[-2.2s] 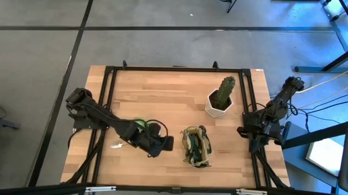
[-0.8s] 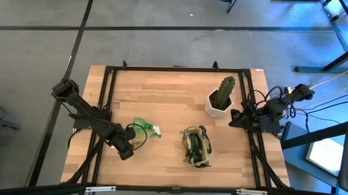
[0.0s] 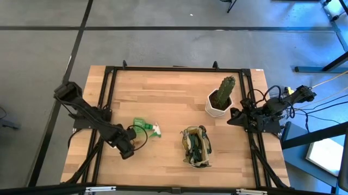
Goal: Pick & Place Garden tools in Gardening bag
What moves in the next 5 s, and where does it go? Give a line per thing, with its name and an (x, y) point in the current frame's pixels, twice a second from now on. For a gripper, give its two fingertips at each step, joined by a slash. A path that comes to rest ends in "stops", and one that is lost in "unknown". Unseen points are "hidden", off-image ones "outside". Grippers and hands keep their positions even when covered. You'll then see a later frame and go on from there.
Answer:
small trowel with wooden handle: (125, 144) (125, 144) (137, 144) (150, 145) (162, 144) (171, 138) (178, 135) (179, 134) stops
robot's left gripper: (125, 140)/(128, 147) (125, 142)/(128, 147) (130, 150)/(132, 151) (152, 146)/(152, 146) (164, 145)/(165, 144) (174, 138)/(174, 137) (182, 136)/(182, 134) stops
robot's right gripper: (228, 123)/(227, 123) (228, 123)/(227, 123) (228, 123)/(227, 123) (230, 123)/(229, 122) (231, 120)/(230, 118) (208, 122)/(207, 115) (191, 130)/(190, 119) (181, 133)/(179, 123) (179, 130)/(179, 122) (179, 129)/(179, 124) (180, 130)/(179, 126)

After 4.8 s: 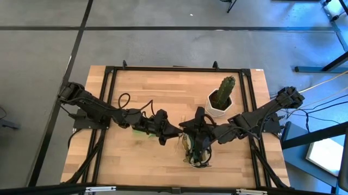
small trowel with wooden handle: (180, 134) (181, 132) (190, 129) (208, 137) (218, 144) (216, 129) (216, 129) (216, 131) (215, 134) (211, 137) (209, 137)
robot's left gripper: (183, 134)/(183, 132) (183, 132)/(183, 129) (183, 123)/(181, 120) (181, 118)/(182, 119) (178, 120)/(180, 122) (181, 124)/(183, 124) (190, 121)/(191, 122) (209, 117)/(212, 120) (208, 125)/(211, 126) (206, 129)/(209, 130) (201, 126)/(204, 127)
robot's right gripper: (179, 129)/(179, 125) (180, 130)/(180, 127) (188, 133)/(188, 129) (206, 139)/(205, 136) (219, 156)/(217, 153) (213, 137)/(213, 135) (213, 136)/(213, 134) (213, 138)/(213, 135) (213, 141)/(213, 139) (210, 142)/(209, 140) (208, 142)/(208, 140)

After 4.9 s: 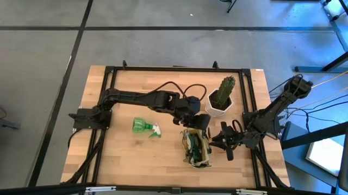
robot's left gripper: (200, 128)/(204, 129) (201, 125)/(204, 126) (201, 125)/(204, 126) (201, 126)/(204, 127) (201, 127)/(204, 128) (200, 128)/(204, 129) (200, 128)/(204, 129) (200, 128)/(204, 129) (200, 128)/(204, 129) (191, 135)/(194, 137) (162, 128)/(165, 131)
robot's right gripper: (208, 143)/(208, 141) (205, 136)/(205, 134) (202, 139)/(202, 137) (204, 143)/(204, 140) (204, 145)/(204, 139) (205, 145)/(205, 141) (205, 143)/(205, 142) (205, 144)/(205, 144) (207, 148)/(207, 148) (217, 145)/(217, 145) (223, 140)/(223, 140)

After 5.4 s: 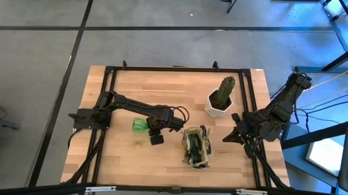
green spray bottle: (145, 127) (145, 127) (145, 127) (145, 127) (145, 127) (145, 127) (145, 129) (153, 121) (176, 120) (197, 131) (202, 142)
robot's left gripper: (150, 128)/(151, 132) (160, 124)/(160, 128) (152, 124)/(151, 131) (152, 122)/(151, 132) (150, 122)/(149, 132) (150, 123)/(149, 132) (147, 127)/(147, 131) (152, 121)/(153, 126) (181, 104)/(184, 107) (203, 123)/(205, 127) (205, 129)/(207, 132)

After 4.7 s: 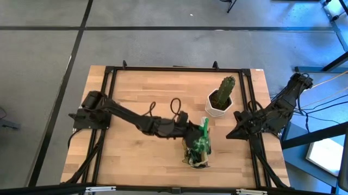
green spray bottle: (202, 139) (202, 144) (199, 151) (198, 153) (198, 156) (197, 158) (197, 156) stops
robot's left gripper: (206, 128)/(208, 131) (205, 131)/(207, 134) (208, 145)/(205, 147) (207, 150)/(203, 151) (207, 153)/(202, 153) (207, 152)/(203, 152) (206, 153)/(202, 153) (206, 154)/(202, 153) (206, 151)/(202, 151) stops
robot's right gripper: (227, 138)/(227, 138) (225, 137)/(224, 133) (235, 143)/(227, 136) (221, 143)/(214, 137) (218, 143)/(209, 138) (208, 139)/(200, 133) (209, 139)/(201, 133) (207, 134)/(199, 129) (206, 142)/(196, 138) (206, 145)/(199, 141) (203, 144)/(201, 143)

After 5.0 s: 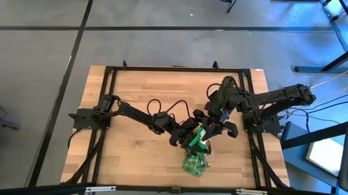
green spray bottle: (196, 154) (210, 161) (204, 150) (203, 148) (201, 147) (202, 147) (201, 147) stops
robot's left gripper: (207, 151)/(203, 151) (208, 150)/(202, 149) (212, 130)/(209, 130) (210, 103)/(209, 102) (209, 104)/(209, 103) (210, 104)/(209, 104) (210, 105)/(209, 105) stops
robot's right gripper: (203, 144)/(201, 143) (211, 145)/(209, 144) (212, 137)/(211, 136) (209, 138)/(208, 136) (205, 141)/(205, 139) (205, 140)/(205, 138) (202, 144)/(202, 142) (200, 144)/(199, 142) (200, 145)/(198, 140) (201, 145)/(198, 131) (212, 147)/(206, 131)

